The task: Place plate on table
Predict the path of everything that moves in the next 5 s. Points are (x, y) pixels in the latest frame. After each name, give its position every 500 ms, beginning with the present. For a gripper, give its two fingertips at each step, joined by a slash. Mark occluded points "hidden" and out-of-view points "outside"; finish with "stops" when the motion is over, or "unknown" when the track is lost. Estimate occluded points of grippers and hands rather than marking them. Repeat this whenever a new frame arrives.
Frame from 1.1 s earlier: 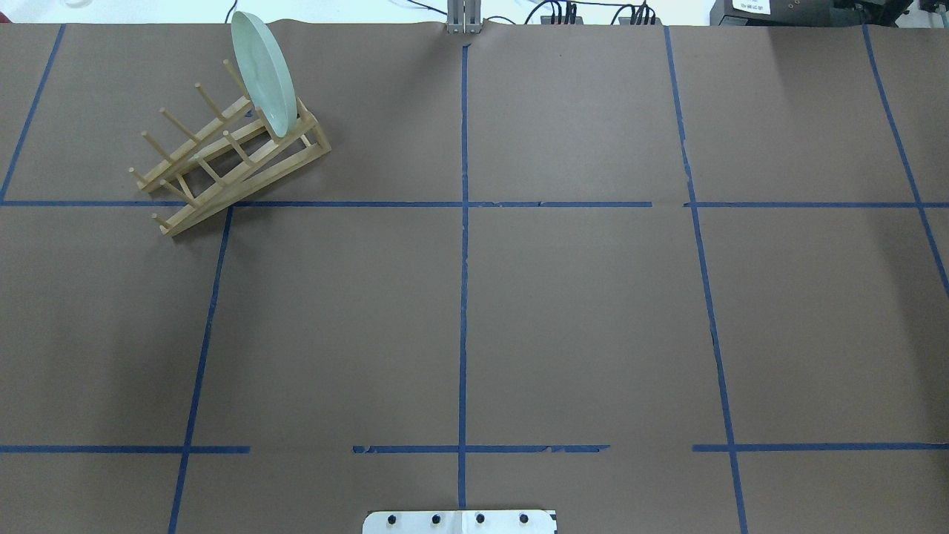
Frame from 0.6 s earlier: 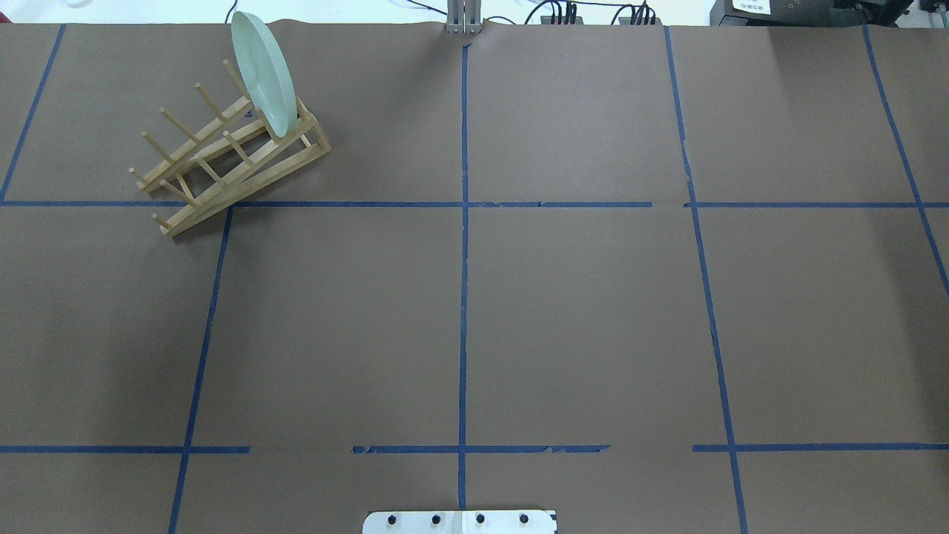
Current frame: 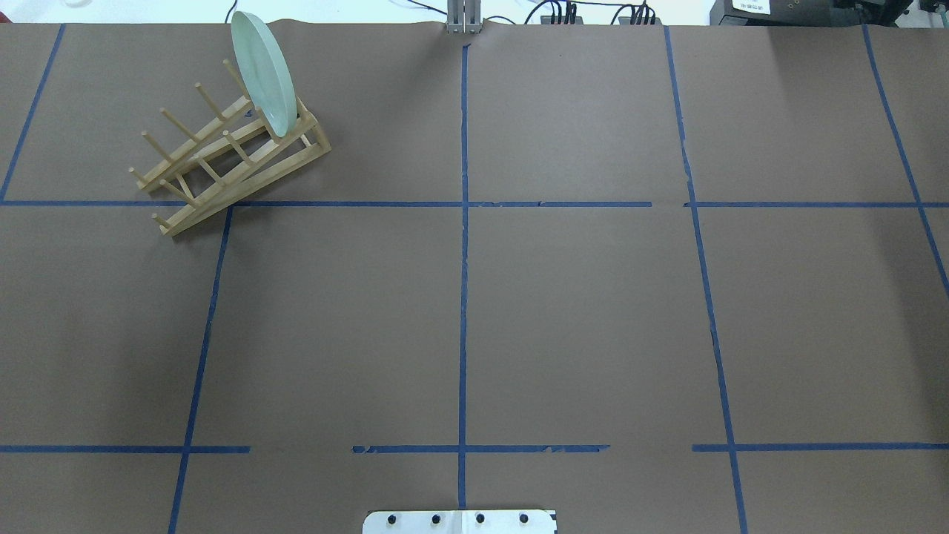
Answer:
pale green plate: (264, 74) (264, 74) (264, 74) (264, 74) (264, 74) (269, 75) (261, 48) (259, 59) (303, 196) (323, 307) (335, 335)
robot's left gripper: outside outside (11, 73)/(46, 39) (169, 48)/outside (244, 49)/outside (268, 42)/(277, 16) outside outside (342, 133)/(344, 132) (380, 288)/(382, 288) (390, 320)/(392, 320)

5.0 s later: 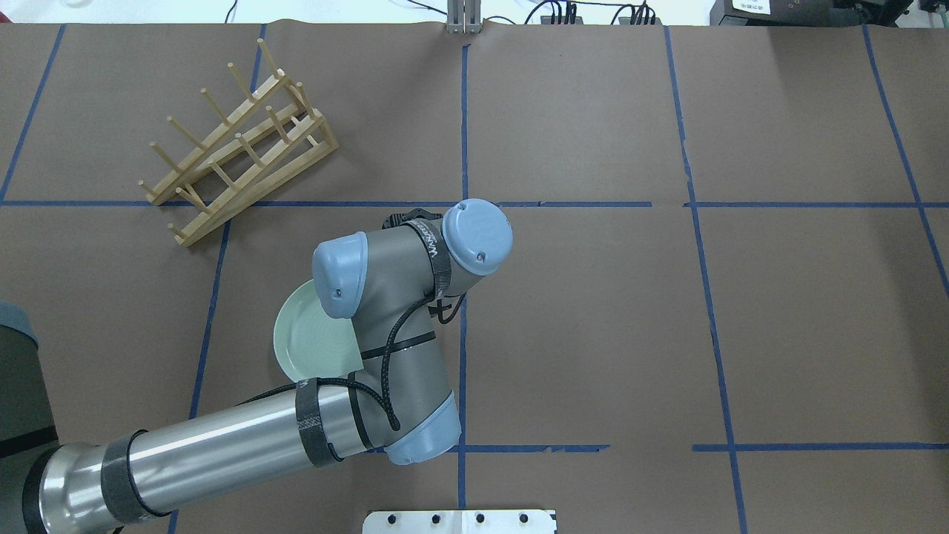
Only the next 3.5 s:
robot's left gripper: (390, 320)/(392, 320) (380, 324)/(407, 321) (336, 219)/(399, 218) (103, 44)/(185, 49) outside outside outside outside

